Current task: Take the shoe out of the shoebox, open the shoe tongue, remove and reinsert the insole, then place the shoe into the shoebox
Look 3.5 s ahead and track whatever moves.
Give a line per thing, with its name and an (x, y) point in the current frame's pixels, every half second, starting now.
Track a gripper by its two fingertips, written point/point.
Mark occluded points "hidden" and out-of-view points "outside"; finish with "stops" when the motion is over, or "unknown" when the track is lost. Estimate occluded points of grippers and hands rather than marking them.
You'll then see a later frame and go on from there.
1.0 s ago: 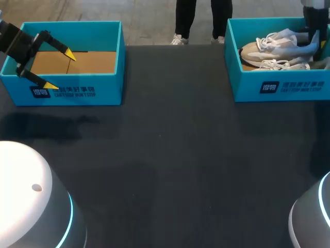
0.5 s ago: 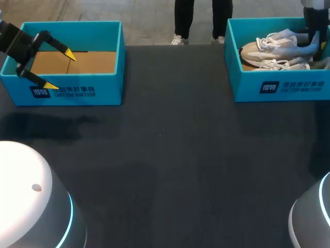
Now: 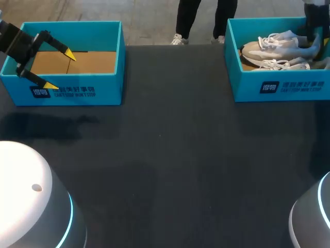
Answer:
robot's left gripper: (74, 62)/(59, 87) (74, 62)/(59, 87) (74, 62)/(59, 87) (87, 41)/(77, 68) (83, 32)/(83, 55) (79, 37)/(91, 55) (66, 46)/(87, 54) (57, 57)/(83, 56)
robot's right gripper: (315, 46)/(323, 44) (313, 31)/(323, 29) (314, 26)/(324, 23) (314, 29)/(324, 25) (311, 31)/(322, 26) (307, 35)/outside (301, 41)/(327, 33) (299, 49)/(326, 42)

